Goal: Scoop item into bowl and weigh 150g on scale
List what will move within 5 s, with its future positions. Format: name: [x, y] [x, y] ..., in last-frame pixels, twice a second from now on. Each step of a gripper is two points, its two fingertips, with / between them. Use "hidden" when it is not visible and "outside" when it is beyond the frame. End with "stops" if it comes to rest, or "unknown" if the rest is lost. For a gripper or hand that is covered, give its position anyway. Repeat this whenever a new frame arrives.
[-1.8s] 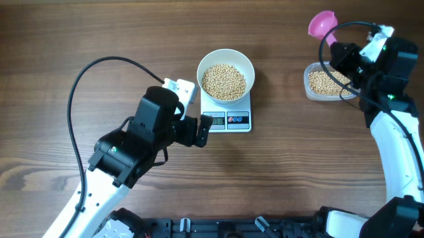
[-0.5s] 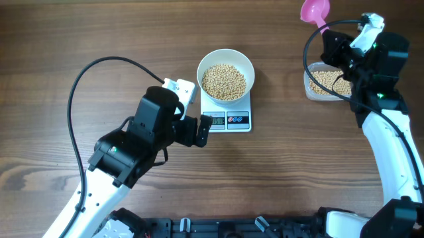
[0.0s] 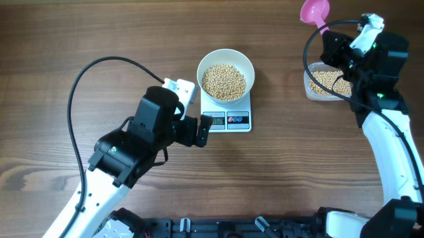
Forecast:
pink measuring scoop: [317, 17] [317, 17] [317, 17] [317, 17] [270, 19] [234, 49] [229, 67] [234, 39] [326, 61] [337, 75] [336, 87]
robot's right gripper: [325, 34]/[325, 34] [325, 34]/[325, 34] [325, 34]/[325, 34] [325, 34]/[325, 34] [288, 32]/[288, 32] [248, 67]/[248, 67] [247, 76]/[247, 76] [255, 52]/[255, 52] [334, 74]/[334, 74] [342, 84]/[342, 84] [329, 79]/[346, 95]

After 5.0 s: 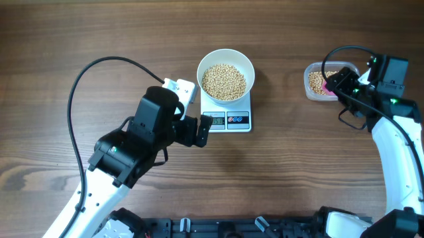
pink measuring scoop: [336, 87] hidden hidden [327, 89] [328, 89] [328, 89] stops
robot's right gripper: [329, 79]/[346, 95] [340, 76]/[362, 92] [329, 72]/[348, 86] [327, 73]/[344, 85] [325, 69]/[346, 84] [328, 71]/[346, 83] [322, 89]/[351, 103] [321, 104]/[344, 116] [323, 101]/[341, 115] [318, 104]/[333, 116] [318, 104]/[328, 113]

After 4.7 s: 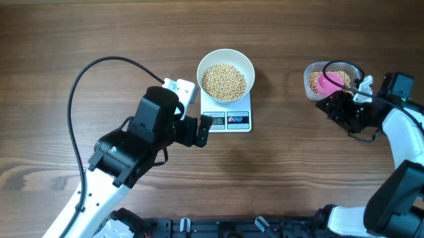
pink measuring scoop: [330, 89] [332, 86] [334, 83] [341, 74] [270, 43] [243, 45] [231, 59] [233, 66] [228, 73] [225, 79] [227, 76]
robot's right gripper: [318, 104]/[330, 115] [319, 106]/[326, 112] [323, 108]/[324, 108] [331, 99]/[331, 99] [269, 70]/[269, 70] [258, 69]/[258, 68] [250, 79]/[250, 79] [249, 79]/[249, 79] [243, 86]/[243, 86] [240, 95]/[240, 95] [249, 91]/[249, 90]

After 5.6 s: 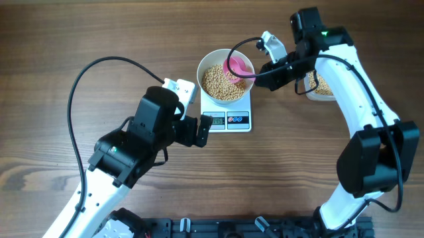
pink measuring scoop: [239, 71] [237, 68] [234, 69] [232, 70] [231, 72] [230, 71] [229, 71] [228, 73] [232, 71] [253, 53] [281, 31]
robot's right gripper: [257, 83]/[257, 82] [252, 79]/[252, 79] [254, 77]/[254, 77] [248, 79]/[249, 78] [247, 81]/[247, 80] [247, 77]/[248, 77] [248, 78]/[248, 78] [242, 82]/[242, 82] [250, 78]/[250, 78] [244, 77]/[244, 77] [302, 48]/[302, 48]

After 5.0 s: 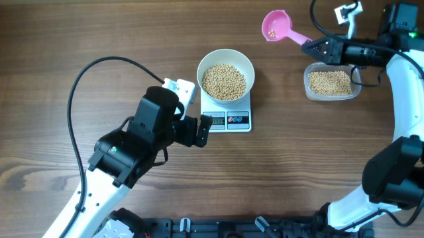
pink measuring scoop: [283, 29] [282, 27] [252, 48] [235, 56] [234, 50] [235, 44] [330, 54] [343, 69] [338, 76] [333, 83] [329, 89]
robot's right gripper: [302, 48]/[302, 48] [302, 47]/[302, 47] [271, 61]/[271, 61] [254, 64]/[254, 64] [248, 64]/[248, 64] [254, 54]/[254, 54] [338, 66]/[339, 66] [346, 77]/[346, 77] [339, 87]/[339, 87] [323, 80]/[346, 100] [334, 90]/[361, 114]

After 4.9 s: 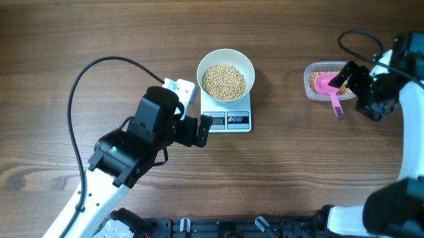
robot's left gripper: [178, 107]/[211, 119] [178, 107]/[211, 120] [178, 107]/[211, 120] [178, 107]/[211, 120] [178, 107]/[211, 120] [178, 107]/[211, 120] [178, 107]/[211, 120] [178, 107]/[211, 120] [178, 107]/[211, 120] [178, 107]/[211, 120] [169, 120]/[202, 133]
robot's right gripper: [331, 84]/[356, 107] [346, 100]/[378, 125] [357, 126]/[387, 155] [364, 128]/[396, 156] [350, 124]/[385, 139] [322, 119]/[354, 126] stops

